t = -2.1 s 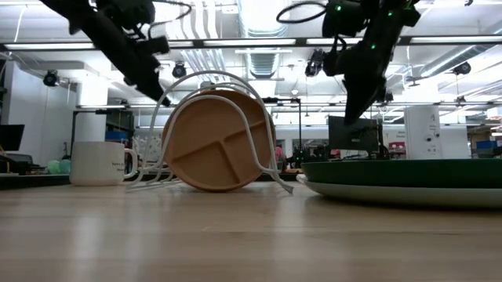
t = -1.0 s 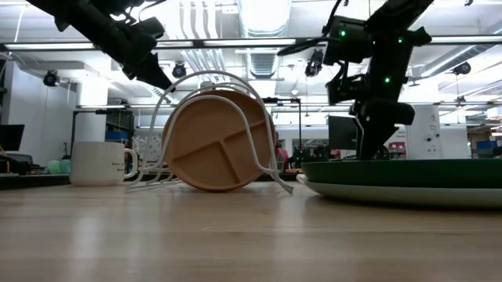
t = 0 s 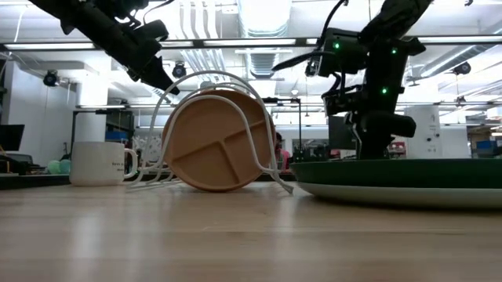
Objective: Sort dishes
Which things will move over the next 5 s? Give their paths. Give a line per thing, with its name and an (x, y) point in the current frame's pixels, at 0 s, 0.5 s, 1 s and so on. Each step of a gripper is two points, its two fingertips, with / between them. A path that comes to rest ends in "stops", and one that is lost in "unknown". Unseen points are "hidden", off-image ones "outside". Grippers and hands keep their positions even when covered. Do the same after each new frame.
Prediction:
dark green plate: (402, 173) (396, 157) (336, 74) (279, 4) (259, 26) (251, 46) (249, 61) (249, 79) (250, 93) (245, 98) (247, 111)
robot's left gripper: (178, 93)/(178, 93) (179, 92)/(179, 92) (181, 84)/(181, 84) stops
robot's right gripper: (361, 171)/(360, 170) (365, 129)/(365, 129) (350, 27)/(350, 27) outside outside (286, 10)/(286, 10) (280, 24)/(280, 24) (277, 38)/(277, 38) (273, 50)/(273, 50) (270, 55)/(270, 55) (272, 70)/(272, 70)

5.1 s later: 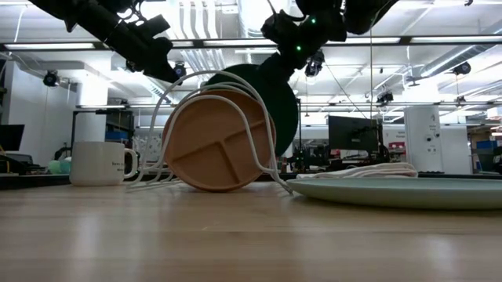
dark green plate: (249, 114) (253, 120) (243, 124) (232, 128) (224, 132) stops
large pale green plate: (406, 193) (406, 193) (406, 193) (406, 193) (406, 193) (406, 193) (406, 193) (406, 193) (409, 178) (411, 173) (412, 170)
robot's left gripper: (181, 83)/(181, 83) (181, 83)/(181, 83) (181, 83)/(181, 83) (180, 84)/(180, 84) (160, 96)/(160, 96) (159, 108)/(159, 108) (167, 123)/(167, 123) (174, 128)/(174, 128) (173, 128)/(173, 128) stops
robot's right gripper: (273, 73)/(273, 73) (275, 78)/(275, 78) (273, 84)/(275, 82) (273, 85)/(276, 82) (274, 79)/(276, 77) (305, 72)/(305, 72) (371, 115)/(373, 116) (431, 157)/(445, 155) (475, 191)/(495, 189) (471, 198)/(488, 198) (455, 195)/(461, 194)

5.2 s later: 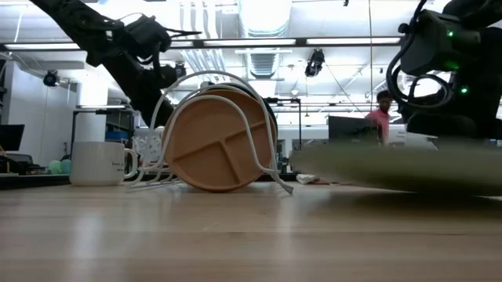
large pale green plate: (413, 169) (408, 186) (396, 169) (412, 149) (408, 196) (408, 196) (408, 196) (408, 196) (408, 195) (408, 195) (408, 181)
robot's left gripper: (165, 124)/(165, 124) (166, 102)/(166, 102) (204, 48)/(204, 48) (238, 67)/(238, 67) (244, 58)/(244, 58) (236, 47)/(236, 47) (247, 88)/(247, 88) (225, 80)/(225, 80) (237, 100)/(237, 100) (299, 174)/(299, 174) (315, 192)/(315, 192)
robot's right gripper: (454, 192)/(455, 192) (441, 166)/(441, 166) (404, 126)/(404, 126) (390, 81)/(390, 81) (379, 43)/(379, 43) (450, 111)/(450, 111) outside outside outside outside (485, 168)/outside

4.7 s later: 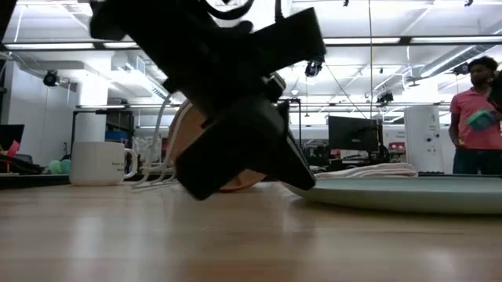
large pale green plate: (408, 194) (408, 172) (395, 129) (390, 85) (379, 56) (368, 28) (358, 0) (351, 7) (351, 10) (351, 10) (351, 6)
white wire dish rack: (217, 135) (217, 135) (202, 134) (198, 135) (198, 135) (198, 135) (198, 135) (198, 135) (198, 135) (205, 135) (213, 135)
brown divided plate: (224, 140) (224, 140) (206, 141) (195, 141) (195, 141) (195, 141) (195, 141) (195, 141) (196, 141) (200, 141) (206, 140)
white plate: hidden hidden hidden (222, 141) (222, 141) (222, 141) (222, 141) (222, 141) (223, 141) (228, 141) (235, 142)
robot's left gripper: (312, 183)/(312, 183) (319, 190)/(319, 190) (332, 101)/(332, 101) (249, 29)/(249, 29) (149, 64)/(149, 64) (124, 76)/(124, 76) (115, 115)/(115, 115) (124, 113)/(124, 113) (136, 113)/(136, 113) (143, 120)/(143, 120) (152, 125)/(152, 125)
robot's right gripper: outside (481, 169)/(493, 185) (484, 141)/(484, 142) (479, 90)/(479, 90) (448, 56)/(448, 56) (436, 34)/(436, 34) (414, 20)/(414, 20) (407, 26)/(407, 26) stops

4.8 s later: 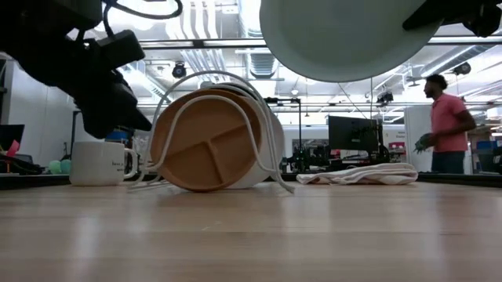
large pale green plate: (351, 10) (351, 0) (336, 19) (299, 7) (268, 16) (263, 41) (260, 57) (262, 52) (262, 29) (269, 49) (278, 73)
robot's left gripper: (151, 127)/(151, 127) (152, 110)/(152, 110) (155, 66)/(155, 66) (148, 43)/(148, 43) (139, 34)/(139, 34) (131, 24)/(131, 24) (132, 25)/(132, 25) (135, 28)/(135, 28) stops
robot's right gripper: (407, 28)/(407, 28) (400, 15)/(400, 15) (380, 26)/(380, 26) (343, 11)/(343, 11) (306, 26)/(306, 26) (298, 54)/(298, 54) (292, 72)/(292, 72) (297, 67)/(297, 67) (296, 44)/(296, 44) (298, 48)/(298, 48) (312, 87)/(312, 87)

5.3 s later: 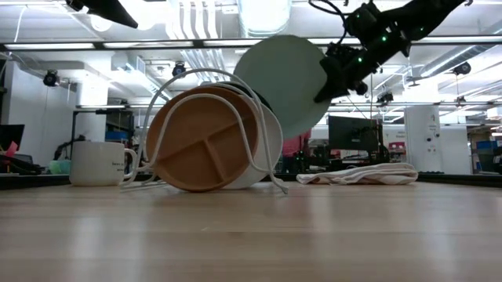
dark green plate: (229, 131) (227, 131) (227, 131) (223, 131) (219, 130) (214, 130) stops
large pale green plate: (282, 88) (299, 115) (307, 97) (310, 93) (310, 92) (311, 91) (303, 98) (293, 108) (285, 115) (282, 115) (266, 116)
white wire dish rack: (206, 134) (201, 133) (201, 133) (199, 133) (196, 133) stops
white plate: (231, 142) (227, 141) (227, 141) (226, 141) (223, 141) stops
robot's left gripper: (137, 26)/(137, 26) (137, 25)/(137, 25) (137, 25)/(137, 25) (137, 25)/(137, 25) (137, 25)/(137, 25) (137, 27)/(137, 27) (137, 27)/(137, 27) (137, 30)/(137, 30) (136, 38)/(136, 38) stops
robot's right gripper: (315, 98)/(315, 98) (331, 117)/(331, 117) (343, 104)/(343, 104) (346, 110)/(346, 110) (355, 96)/(355, 96) (351, 99)/(351, 99) (344, 102)/(344, 102) (329, 117)/(329, 117) (320, 117)/(321, 118) (302, 104)/(305, 105) (283, 97)/(286, 98)

